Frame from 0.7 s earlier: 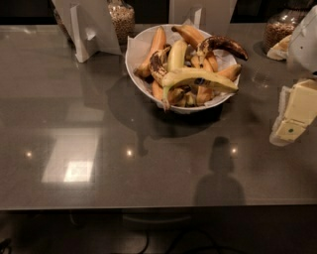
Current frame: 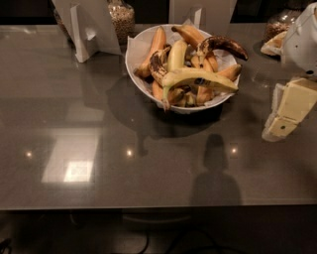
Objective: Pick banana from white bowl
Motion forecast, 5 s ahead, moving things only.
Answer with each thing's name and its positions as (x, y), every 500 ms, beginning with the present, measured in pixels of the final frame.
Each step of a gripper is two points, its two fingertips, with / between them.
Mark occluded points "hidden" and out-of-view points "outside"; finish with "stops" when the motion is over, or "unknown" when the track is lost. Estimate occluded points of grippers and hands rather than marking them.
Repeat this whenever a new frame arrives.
robot gripper: (265, 138)/(261, 51) (237, 124)/(232, 35) (217, 110)/(206, 24) (218, 109)/(206, 23) (214, 106)/(204, 29) (209, 102)/(201, 38) (203, 97)/(197, 47) (199, 100)/(194, 51) (196, 95)/(192, 59) (194, 89)/(192, 65) (191, 86)/(190, 65)

